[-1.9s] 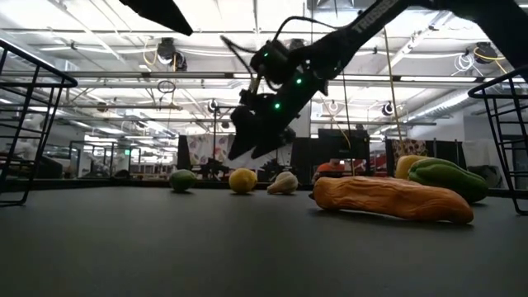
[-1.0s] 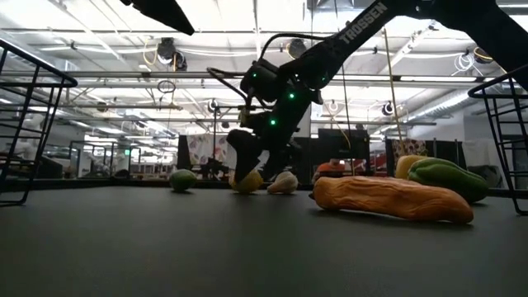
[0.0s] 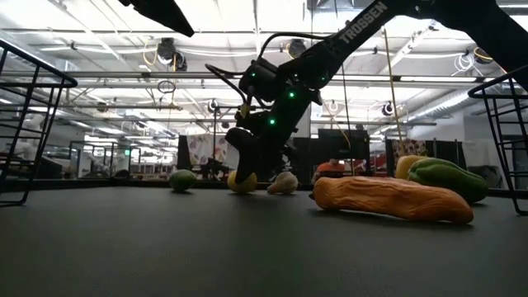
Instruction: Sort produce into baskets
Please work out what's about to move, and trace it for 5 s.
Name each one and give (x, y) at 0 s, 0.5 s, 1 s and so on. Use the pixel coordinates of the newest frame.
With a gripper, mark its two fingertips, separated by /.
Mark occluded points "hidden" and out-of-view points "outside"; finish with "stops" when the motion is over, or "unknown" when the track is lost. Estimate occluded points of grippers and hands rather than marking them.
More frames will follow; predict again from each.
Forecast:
yellow lemon: (242, 181) (266, 145) (290, 109) hidden hidden hidden hidden hidden hidden hidden hidden
left gripper: (190, 37)/(194, 33) (189, 38)/(193, 33) (189, 39)/(193, 34) (191, 33)/(197, 29) (194, 27)/(202, 24) (202, 26)/(212, 24) (232, 49)/(238, 47) (246, 99)/(253, 98) (245, 127)/(256, 126) (243, 148)/(256, 146) (240, 168)/(257, 167)
right gripper: (237, 185)/(253, 181) (265, 143)/(281, 142) (292, 101)/(309, 103) outside outside outside outside outside outside outside outside

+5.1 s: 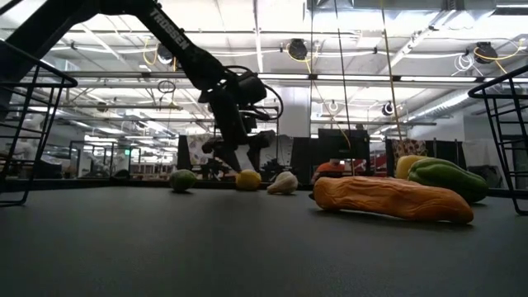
yellow lemon: (248, 180) (249, 180) (249, 180) (238, 180) (219, 179) (165, 179) (153, 178) (132, 178) (111, 177) stops
left gripper: (239, 172)/(257, 171) (240, 169)/(257, 168) (240, 166)/(257, 166) (242, 170)/(260, 170) (246, 179)/(266, 178) (205, 117)/(214, 116) (163, 115)/(167, 114) (127, 139)/(139, 133) (102, 140)/(138, 134) (95, 145)/(140, 140) (111, 130)/(136, 131)

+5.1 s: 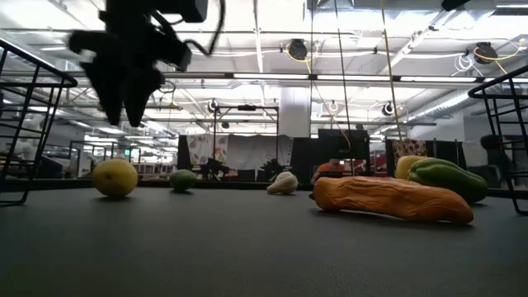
yellow lemon: (115, 178) (114, 178) (113, 178) (113, 179) (112, 179) (127, 172) (163, 154) (218, 116) (287, 18) hidden hidden
left gripper: (115, 126)/(134, 128) (119, 129)/(149, 132) (124, 131)/(163, 136) (110, 151)/(153, 159) (97, 171)/(143, 181) (105, 174)/(148, 187) (146, 153)/(176, 167) (205, 112)/(224, 123) (263, 34)/(301, 19) (271, 17)/(290, 0) (273, 14)/(285, 0)
right gripper: (441, 7)/(447, 12) (427, 8)/(432, 13) (412, 9)/(417, 15) outside outside outside outside outside outside outside outside

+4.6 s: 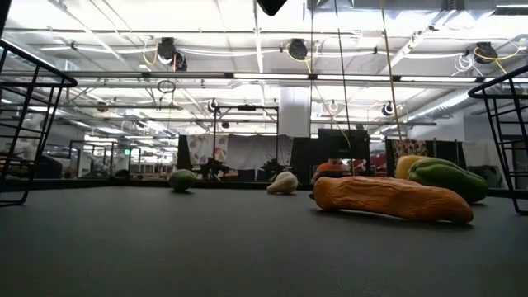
left gripper: (271, 16)/(285, 0) (273, 13)/(285, 0) (271, 8)/(280, 0) (265, 10)/(271, 6) (258, 20)/(262, 15) (249, 17)/(253, 12) (249, 12)/(254, 7) (250, 10)/(255, 5) (252, 9)/(257, 4) (255, 7)/(260, 2) (257, 5)/(262, 1)

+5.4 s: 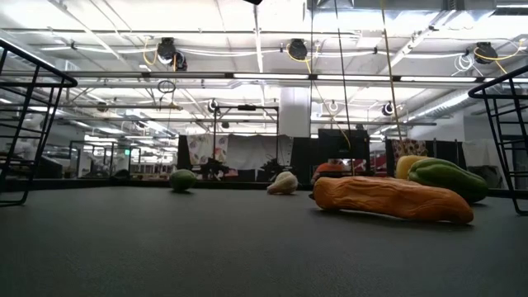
long orange sweet potato: (391, 199) (391, 199) (391, 199) (391, 199) (391, 199) (387, 198) (376, 188) hidden hidden hidden hidden
left gripper: (257, 5)/(262, 1) (280, 2)/(285, 0) (337, 50)/(349, 19) (359, 89)/(370, 63) (351, 178)/(346, 165) (347, 196)/(343, 185) (337, 202)/(333, 191) outside outside outside outside

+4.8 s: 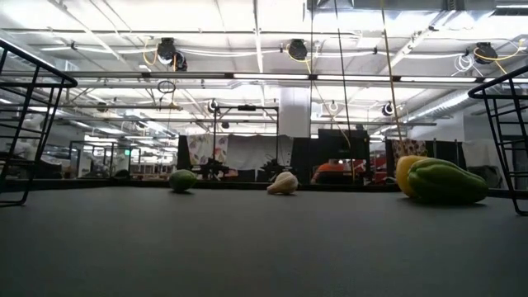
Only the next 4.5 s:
right gripper: outside outside outside outside (284, 171)/(280, 165) (288, 178)/(285, 172) (292, 185)/(290, 179) (292, 190)/(292, 185) (277, 186)/(280, 183) (277, 192)/(281, 188)

